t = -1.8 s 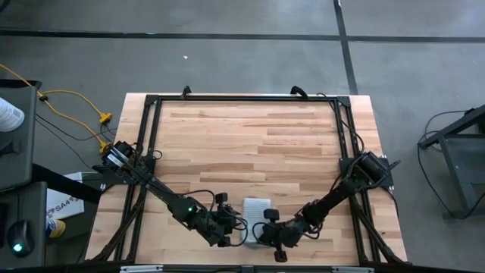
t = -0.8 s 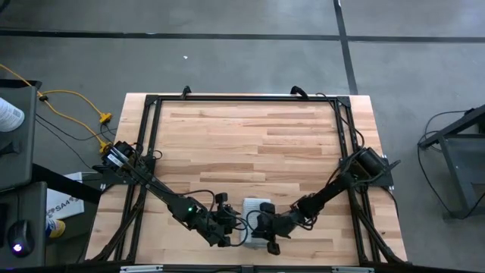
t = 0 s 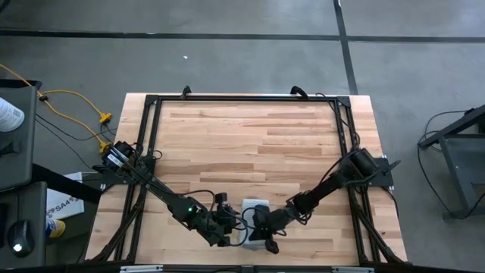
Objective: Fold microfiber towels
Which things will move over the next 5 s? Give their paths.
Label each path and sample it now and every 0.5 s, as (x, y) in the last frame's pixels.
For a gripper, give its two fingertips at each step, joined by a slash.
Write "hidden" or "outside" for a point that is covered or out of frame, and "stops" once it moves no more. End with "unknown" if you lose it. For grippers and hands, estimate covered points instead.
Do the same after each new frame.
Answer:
robot's left gripper: (240, 214)/(241, 223) (238, 211)/(239, 219) (228, 218)/(229, 223) (227, 222)/(227, 226) (227, 222)/(228, 226) (227, 222)/(228, 226) (227, 214)/(227, 218) (210, 185)/(211, 188) (201, 179)/(203, 182) (197, 172)/(199, 176) (184, 163)/(186, 167)
robot's right gripper: (250, 240)/(250, 240) (248, 240)/(248, 240) (245, 245)/(245, 245) (240, 249)/(240, 249) (242, 242)/(242, 242) (242, 238)/(242, 238) (250, 221)/(250, 221) (268, 201)/(268, 201) (289, 186)/(289, 186) (306, 177)/(306, 177) (318, 175)/(318, 175)

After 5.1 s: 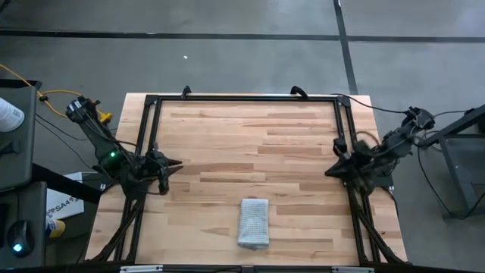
robot's left gripper: (183, 162)/(184, 166) (182, 164)/(183, 167) (182, 164)/(183, 168) (182, 165)/(183, 168) (182, 165)/(183, 168) (183, 166)/(184, 169) (183, 168)/(184, 171) (184, 170)/(184, 173) (188, 189)/(187, 192) (182, 197)/(180, 200) (175, 204)/(172, 208)
robot's right gripper: (322, 176)/(322, 176) (339, 175)/(339, 175) (339, 175)/(339, 175) (334, 183)/(334, 183) (327, 200)/(327, 200) (324, 202)/(324, 202) (320, 204)/(320, 204) stops

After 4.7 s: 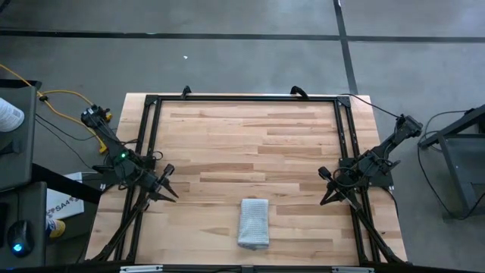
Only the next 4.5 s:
robot's left gripper: (179, 199)/(177, 202) (168, 212)/(165, 215) (164, 213)/(161, 216) stops

